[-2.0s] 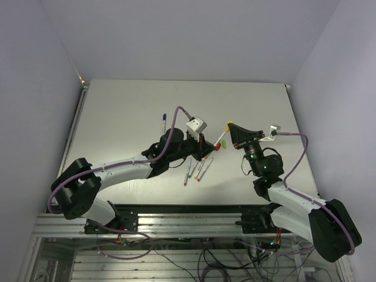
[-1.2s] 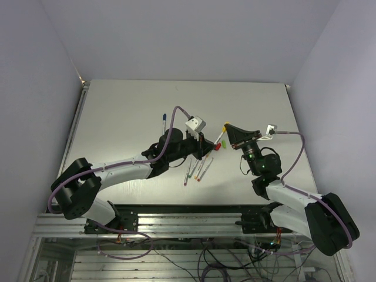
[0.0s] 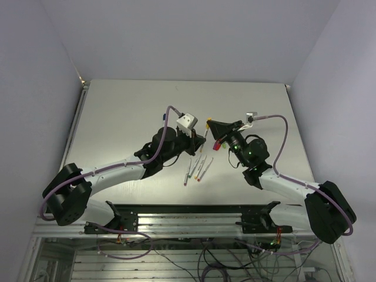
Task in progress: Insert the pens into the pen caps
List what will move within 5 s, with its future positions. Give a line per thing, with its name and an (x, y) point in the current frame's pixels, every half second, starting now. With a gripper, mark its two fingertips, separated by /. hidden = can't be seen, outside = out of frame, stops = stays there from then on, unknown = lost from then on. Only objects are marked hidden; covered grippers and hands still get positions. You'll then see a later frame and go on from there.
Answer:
white pen with yellow tip: (204, 139) (200, 138) (193, 125) (188, 116) hidden (172, 126) (172, 126) (169, 126) stops
yellow pen cap: (209, 123) (203, 123) (196, 110) (189, 99) hidden hidden hidden hidden hidden hidden (168, 116)
robot's left gripper: (204, 137)/(204, 137) (200, 136)/(200, 136) (195, 123)/(195, 123) (187, 114)/(187, 114) (178, 122)/(178, 122) (175, 126)/(175, 126) (173, 127)/(173, 127) (170, 126)/(170, 126) (168, 126)/(172, 126) (168, 116)/(173, 117) (181, 137)/(188, 138)
robot's right gripper: (208, 122)/(209, 122) (202, 123)/(203, 122) (196, 127)/(197, 127) (214, 121)/(219, 121) (225, 127)/(232, 128) (224, 129)/(230, 130) (222, 130)/(228, 131) (221, 130)/(227, 130) (221, 130)/(226, 131) (222, 129)/(229, 130) (235, 124)/(246, 129)

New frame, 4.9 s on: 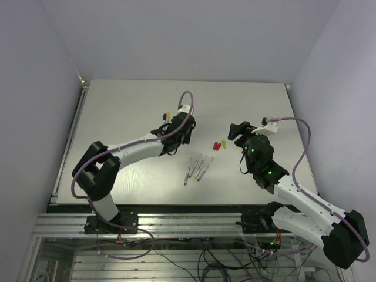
robot's left gripper: (180, 133)/(187, 135) (176, 157)/(187, 161) (182, 165)/(192, 170) (181, 169)/(189, 173) (181, 171)/(188, 175) (180, 172)/(187, 176) (182, 174)/(184, 175) (184, 172)/(184, 172) (177, 156)/(177, 156) stops
robot's right gripper: (233, 124)/(245, 129) (238, 129)/(248, 133) (237, 130)/(246, 135) (235, 132)/(244, 137) (234, 134)/(243, 138) (234, 135)/(242, 139) (234, 135)/(241, 139) (232, 137)/(239, 140) (220, 134)/(226, 136) (214, 139)/(219, 140) (213, 141)/(218, 142)

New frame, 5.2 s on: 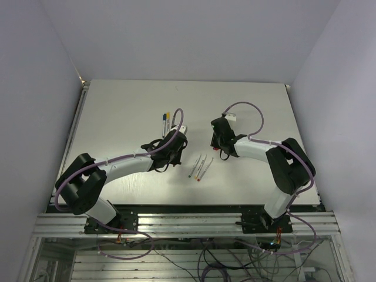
white pen with magenta tip: hidden hidden hidden hidden hidden (204, 140) (214, 143) stops
magenta pen cap: (215, 145) hidden hidden hidden hidden (225, 125) (227, 122) (224, 123) stops
robot's left gripper: (178, 157)/(178, 157) (178, 158)/(178, 158) (177, 158)/(177, 158) (177, 157)/(177, 157) (185, 148)/(185, 148) (209, 150)/(209, 150) (213, 147)/(213, 147) stops
robot's right gripper: (214, 141)/(219, 142) (214, 142)/(218, 143) (213, 143)/(215, 143) (213, 145)/(214, 145) (218, 127)/(219, 128) (229, 122)/(230, 122) (231, 117)/(231, 118) (227, 119)/(227, 119) stops

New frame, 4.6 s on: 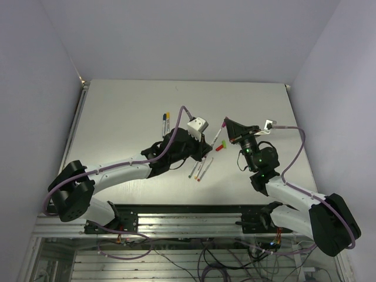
white pen with magenta tip: (213, 143) (212, 143) (209, 143) (206, 140) (201, 138) (197, 136) (195, 133) hidden (176, 126) stops
magenta pen cap: (224, 123) (222, 124) (215, 126) (208, 124) (203, 122) (199, 120) (196, 118) hidden hidden hidden hidden
robot's left gripper: (212, 148)/(212, 148) (211, 147)/(211, 147) (210, 146)/(210, 146) (206, 142)/(206, 142) (201, 139)/(201, 139) (197, 137)/(197, 137) (198, 133)/(198, 133) (184, 126)/(184, 126) (179, 126)/(179, 126) (175, 126)/(175, 126) (172, 126)/(176, 127)
robot's right gripper: (227, 119)/(227, 119) (225, 120)/(225, 120) (216, 122)/(217, 122) (208, 121)/(209, 121) (203, 120)/(204, 120) (199, 118)/(199, 118) (206, 115)/(212, 115) (219, 124)/(227, 125) (222, 130)/(229, 131) (221, 134)/(228, 135) (220, 135)/(227, 136)

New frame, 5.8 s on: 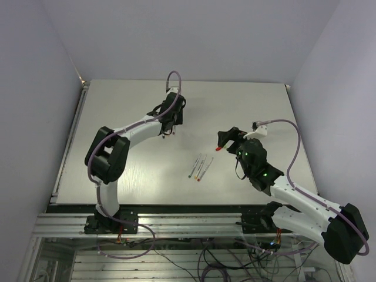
white pen with green tip: (195, 166) (195, 166) (195, 166) (195, 166) (195, 166) (194, 166) (194, 164) (193, 163) (193, 161) (192, 149) (198, 145)
robot's left gripper: (174, 118)/(181, 119) (185, 142)/(193, 146) (189, 157)/(196, 161) (190, 164)/(197, 168) (189, 165)/(196, 170) (192, 165)/(196, 168) (191, 166)/(195, 168) (191, 165)/(192, 166) (192, 165)/(192, 165) (193, 148)/(193, 148) (199, 147)/(199, 147)
robot's right gripper: (220, 132)/(235, 136) (231, 132)/(243, 139) (234, 136)/(245, 142) (234, 137)/(245, 143) (233, 137)/(244, 143) (234, 137)/(244, 143) (234, 136)/(244, 143) (236, 137)/(245, 143) (237, 138)/(245, 143) (246, 132)/(254, 137) (239, 136)/(248, 139)

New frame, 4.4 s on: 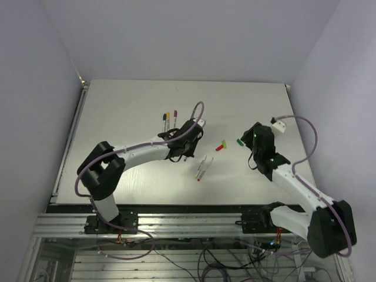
white pen with green tip: (192, 149) (198, 145) (200, 145) (201, 144) (200, 142) (200, 143) (200, 144) (206, 145) (215, 146) (220, 147) (220, 147)
dark green pen cap: (240, 142) (240, 142) (240, 142) (240, 142) (240, 143) (239, 142) (238, 141) (237, 134) (237, 129) (234, 126) (235, 125)
robot's left gripper: (191, 151)/(191, 151) (198, 147)/(198, 147) (200, 147)/(200, 147) (200, 146)/(200, 146) (200, 145)/(200, 145) (200, 146)/(200, 146) (200, 147)/(200, 147) (208, 149)/(208, 149) (220, 152)/(220, 152) stops
robot's right gripper: (246, 132)/(254, 138) (240, 136)/(249, 139) (239, 135)/(249, 137) (235, 141)/(244, 141) (238, 141)/(241, 142) (238, 141)/(240, 141) (237, 141)/(238, 141) (240, 125)/(241, 125) (242, 124)/(243, 124) (235, 125)/(235, 125) (235, 124)/(236, 124)

